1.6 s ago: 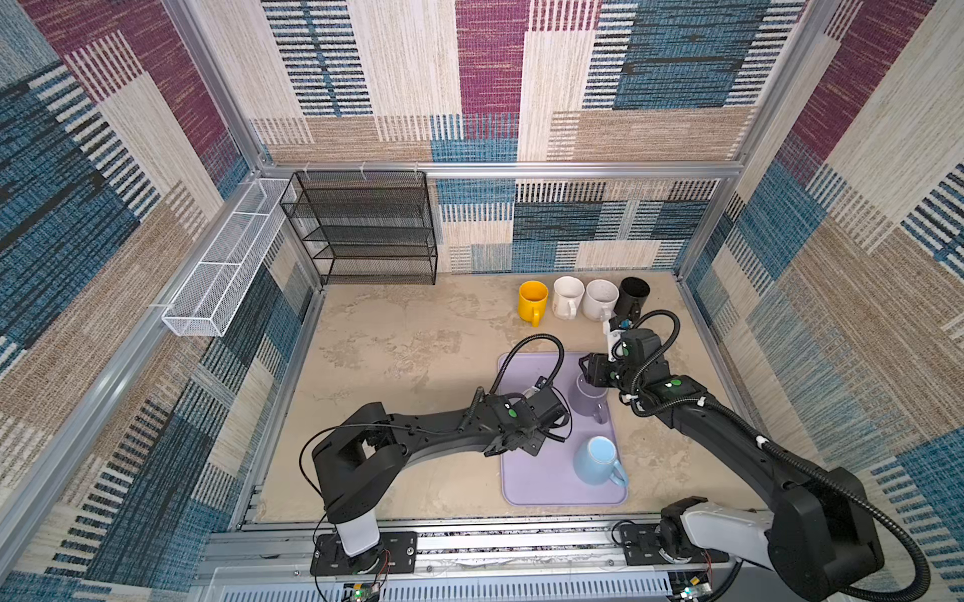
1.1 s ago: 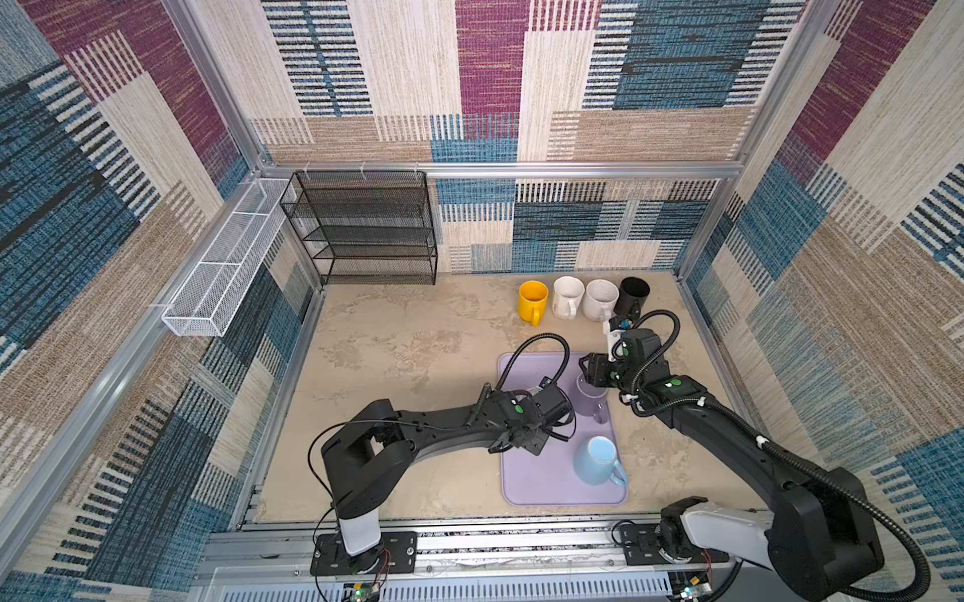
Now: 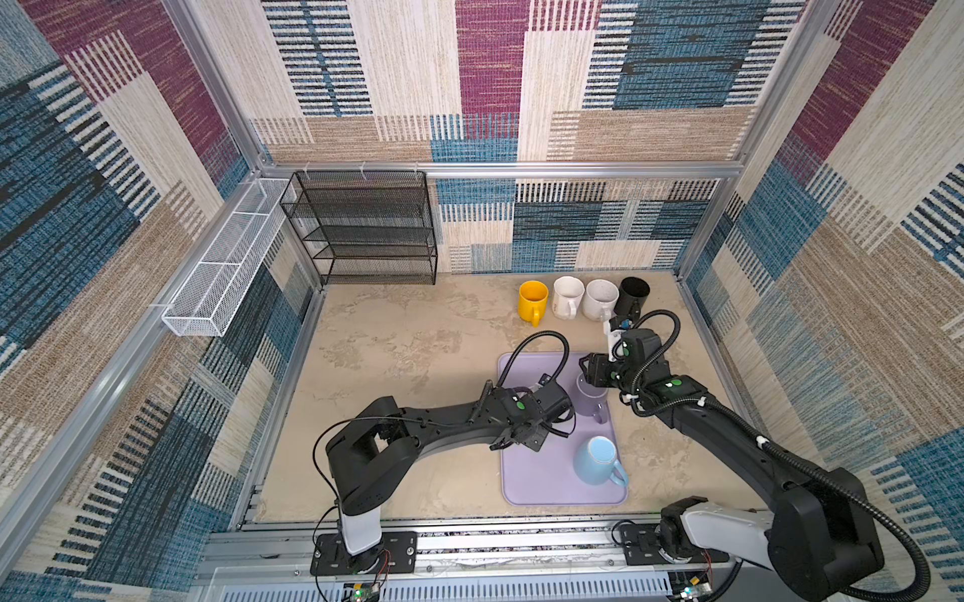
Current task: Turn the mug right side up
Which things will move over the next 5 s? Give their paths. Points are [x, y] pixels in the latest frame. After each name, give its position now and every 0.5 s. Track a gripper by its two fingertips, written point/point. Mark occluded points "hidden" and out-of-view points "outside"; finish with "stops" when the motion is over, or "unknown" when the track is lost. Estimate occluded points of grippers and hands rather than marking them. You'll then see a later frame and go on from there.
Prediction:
white mug with red interior: hidden hidden hidden hidden [524, 396] [522, 381] [520, 370] [520, 361] [520, 353] stops
robot's left gripper: [523, 423]/[531, 428] [524, 422]/[529, 426] [524, 422]/[529, 425] [512, 420]/[517, 422] [512, 414]/[516, 416] [511, 399]/[515, 401] [511, 390]/[515, 390] [513, 381]/[516, 382] [512, 374]/[516, 375] stops
robot's right gripper: [580, 362]/[600, 363] [580, 362]/[600, 363] [582, 363]/[600, 365] [579, 365]/[595, 365] [572, 366]/[586, 366] [565, 370]/[577, 369] [559, 377]/[569, 375] [555, 378]/[564, 376] [543, 383]/[551, 380] [537, 382]/[542, 378] [532, 381]/[536, 377]

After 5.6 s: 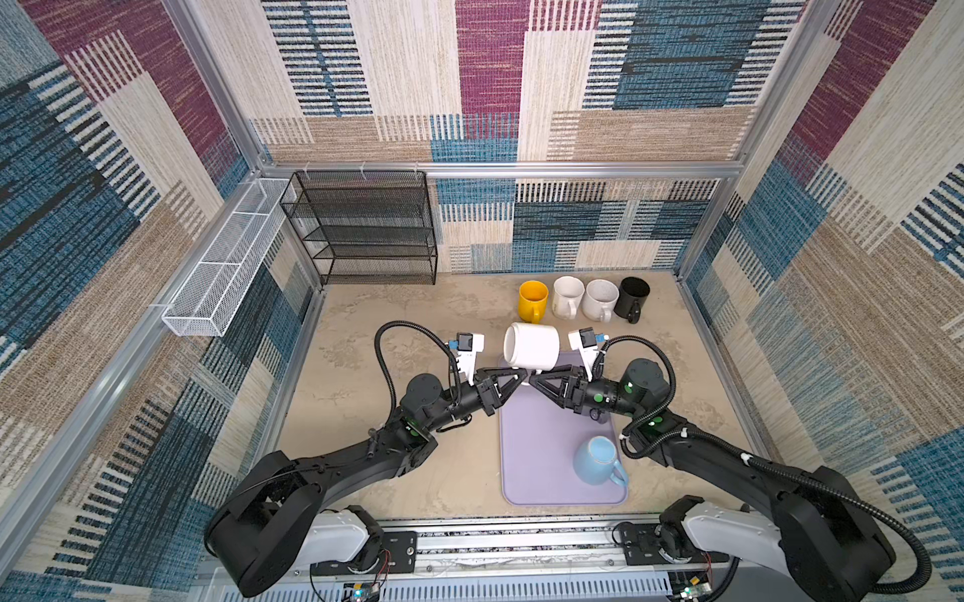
white mug with red interior: [530, 346] [533, 345] [535, 346] [535, 345] [535, 344] [535, 343] [535, 342] [535, 340] [534, 337] [522, 320] [508, 293]
robot's left gripper: [524, 371]/[526, 372] [529, 372]/[530, 374] [529, 372]/[530, 374] [528, 374]/[531, 378] [526, 374]/[527, 375] [528, 372]/[529, 374] [530, 371]/[531, 373] [530, 371]/[531, 372] [524, 374]/[529, 380] [506, 383]/[513, 389] [497, 390]/[503, 396]
robot's right gripper: [530, 380]/[531, 375] [532, 376]/[532, 372] [534, 375]/[533, 373] [535, 374]/[535, 372] [533, 376]/[534, 374] [533, 374]/[533, 372] [533, 371]/[534, 368] [534, 368]/[535, 366] [535, 366]/[536, 364] [525, 346]/[527, 345] [510, 316]/[514, 316]

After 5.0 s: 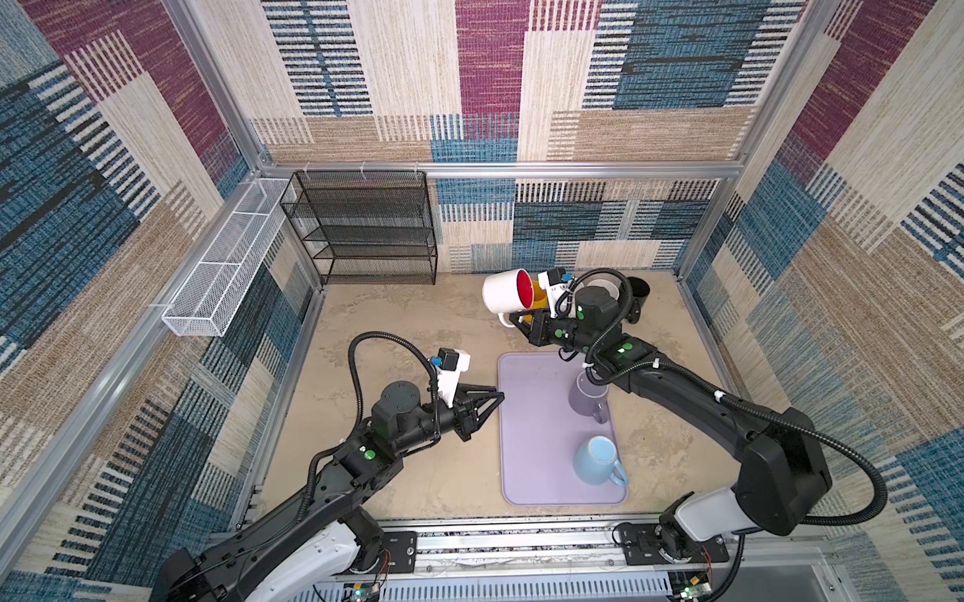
robot's left gripper: [497, 390]/[503, 396] [491, 390]/[497, 395] [482, 391]/[488, 395] [474, 391]/[480, 395] [471, 394]/[477, 399] [468, 395]/[474, 399] [468, 394]/[474, 398] [468, 394]/[474, 399] [466, 395]/[472, 399] [471, 398]/[478, 402] [474, 399]/[480, 403]
robot's right gripper: [510, 316]/[514, 316] [506, 310]/[511, 310] [498, 311]/[503, 311] [497, 313]/[502, 313] [498, 316]/[503, 316] [502, 318]/[507, 318] [503, 317]/[508, 316] [497, 306]/[510, 306] [519, 315]/[532, 313] [572, 365]/[587, 363] [589, 405]/[608, 405]

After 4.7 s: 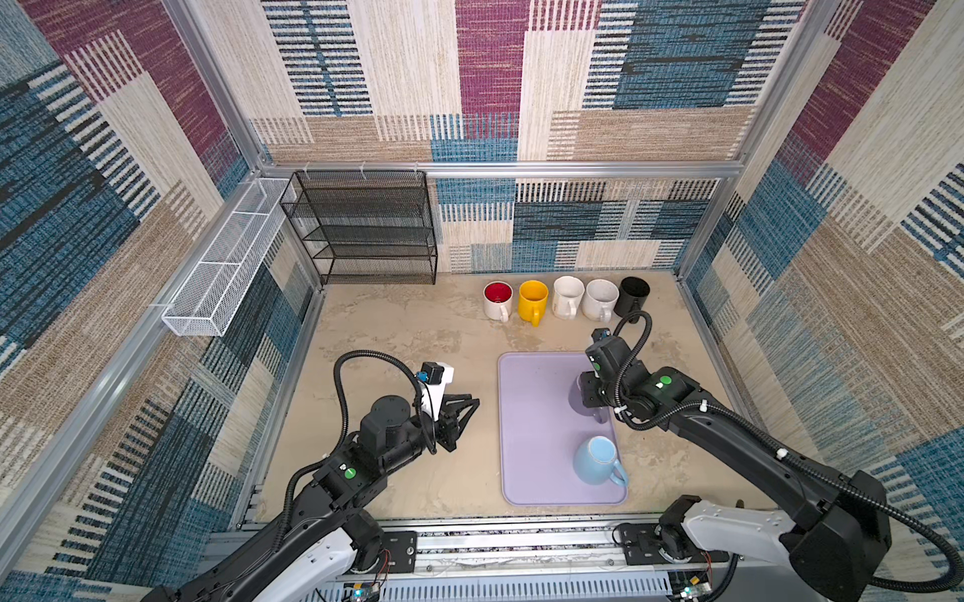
purple mug: [589, 394] [589, 394] [587, 393] [581, 388] [577, 383] [574, 381] [559, 376] [536, 362] [517, 342] [512, 331] [506, 329]
robot's left gripper: [472, 398]/[479, 402] [474, 399]/[480, 403] [473, 398]/[479, 402] [473, 398]/[479, 403] [473, 398]/[479, 402] [472, 397]/[479, 401] [472, 396]/[478, 400] [480, 398]/[488, 402] [487, 390]/[495, 395] [498, 380]/[506, 383] [506, 369]/[512, 373]
robot's right gripper: [583, 385]/[599, 384] [591, 412]/[610, 412] [592, 408]/[608, 408] [580, 399]/[593, 399] [579, 398]/[591, 398] [581, 395]/[585, 394] [566, 391]/[571, 390] [541, 383]/[545, 382] [527, 363]/[530, 362] [523, 352]/[525, 350] [519, 354]/[519, 352]

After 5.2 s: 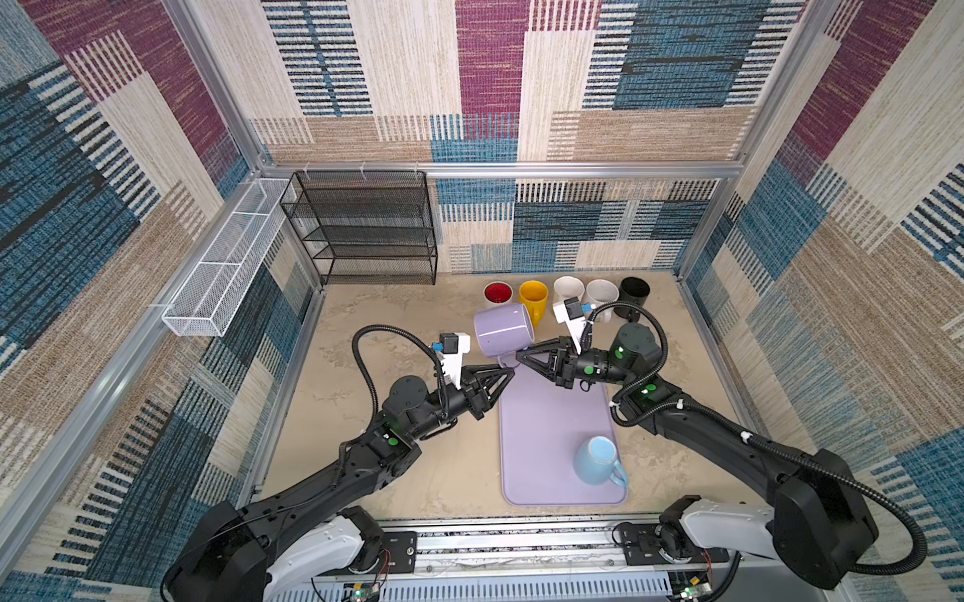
purple mug: [503, 331] [500, 333] [494, 337] [494, 339] [493, 340] [490, 339] [483, 342] [476, 345] hidden hidden hidden
robot's left gripper: [507, 367]/[513, 371] [505, 365]/[509, 368] [503, 364]/[507, 368] [501, 366]/[503, 368] [500, 367]/[502, 369] [497, 365]/[500, 367] [493, 373]/[496, 374] [478, 371]/[481, 371] [461, 363]/[464, 363] [456, 353]/[460, 354] [458, 332]/[462, 333]
robot's right gripper: [517, 355]/[517, 353] [512, 358]/[512, 355] [505, 363]/[505, 360] [504, 365]/[503, 362] [505, 366]/[504, 362] [514, 368]/[515, 359] [536, 371]/[541, 365] [538, 379]/[544, 375] [543, 381]/[550, 377] [545, 388]/[553, 384] [551, 397]/[558, 392]

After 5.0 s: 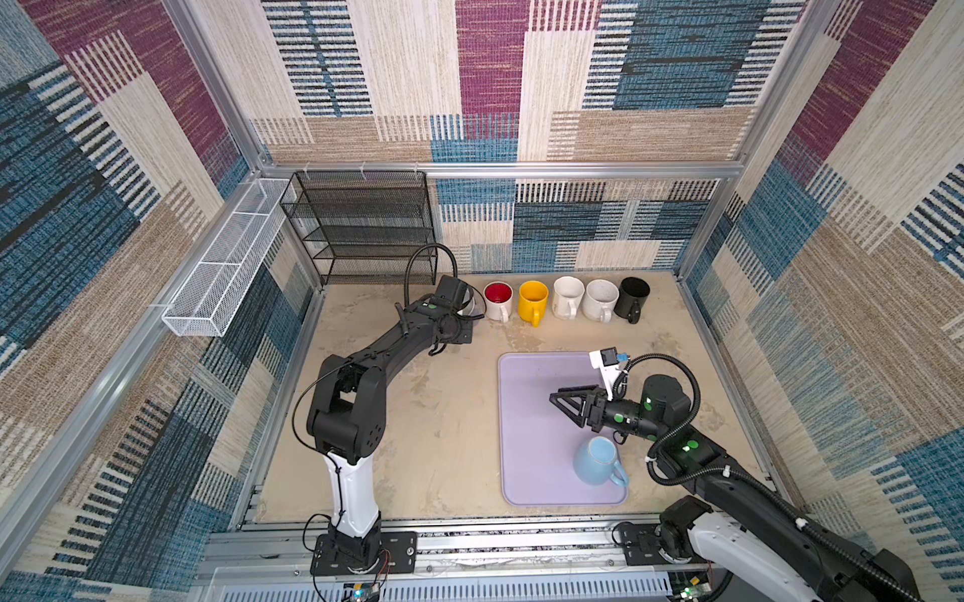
robot's left gripper: [458, 332]/[462, 333] [460, 326]/[463, 326] [461, 323]/[464, 323] [461, 322]/[464, 322] [459, 323]/[463, 324] [458, 323]/[462, 324] [458, 322]/[464, 323] [456, 319]/[469, 320] [459, 316]/[472, 317] [451, 333]/[464, 334] [437, 359]/[451, 359]
robot's right gripper: [551, 397]/[558, 392] [556, 402]/[563, 398] [559, 405]/[566, 400] [560, 407]/[568, 402] [561, 407]/[569, 401] [562, 408]/[570, 402] [562, 408]/[570, 402] [562, 407]/[570, 402] [567, 400]/[580, 398] [581, 411]/[604, 416] [588, 438]/[619, 450]

